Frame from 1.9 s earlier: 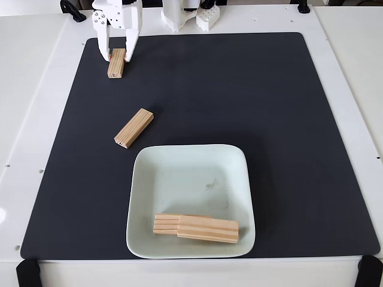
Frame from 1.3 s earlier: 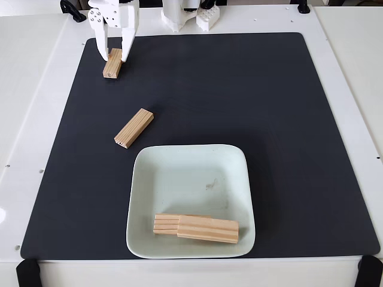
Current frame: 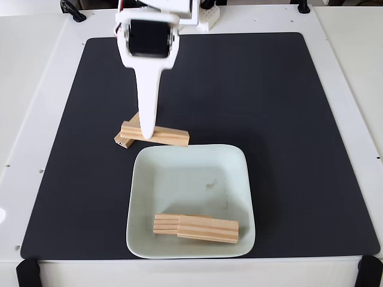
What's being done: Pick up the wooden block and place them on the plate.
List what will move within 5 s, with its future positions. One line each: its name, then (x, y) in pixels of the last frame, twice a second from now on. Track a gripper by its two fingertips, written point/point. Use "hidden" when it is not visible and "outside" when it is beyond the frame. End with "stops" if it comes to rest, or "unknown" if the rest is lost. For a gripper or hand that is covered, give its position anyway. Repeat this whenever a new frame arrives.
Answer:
wooden block: (155, 134) (164, 171) (178, 179) (186, 179) stops
gripper: (147, 131)/(146, 134) (152, 173)/(150, 178) (174, 178)/(173, 183) (174, 178)/(173, 184) (179, 178)/(176, 197) (174, 176)/(172, 185) (180, 108)/(180, 108) (161, 90)/(162, 90) (126, 103)/(126, 103) (117, 112)/(128, 116) (120, 110)/(154, 123)

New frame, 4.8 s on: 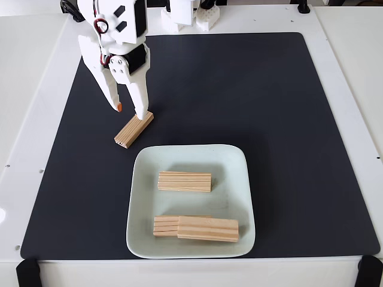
wooden block: (134, 128) (134, 128) (134, 128) (134, 128) (134, 128) (134, 128) (134, 128) (135, 129) (136, 128) (170, 83) (176, 99)
gripper: (120, 112)/(139, 119) (123, 111)/(157, 125) (123, 118)/(156, 132) (125, 119)/(158, 133) (123, 125)/(156, 139) (125, 127)/(157, 140) (130, 128)/(162, 142) (133, 130)/(143, 134) (132, 129)/(141, 133) (161, 85)/(172, 87) (174, 99)/(181, 103)

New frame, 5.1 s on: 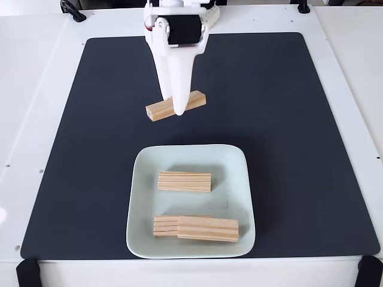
wooden block: (176, 106) (176, 132) (176, 157) (177, 183) (181, 183) (185, 182) (188, 197) (188, 209) stops
gripper: (169, 109)/(174, 114) (152, 155)/(154, 161) (172, 177)/(173, 184) (175, 184)/(175, 191) (175, 184)/(175, 191) (184, 184)/(184, 191) (184, 184)/(184, 193) (184, 184)/(183, 207) (183, 170)/(183, 171) (192, 115)/(192, 115) (189, 71)/(189, 71)

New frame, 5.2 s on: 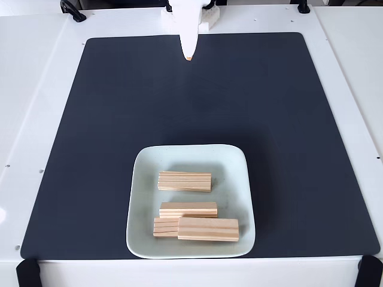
gripper: (187, 60)/(187, 60) (181, 53)/(181, 53) (181, 65)/(181, 65) (184, 67)/(184, 67) stops

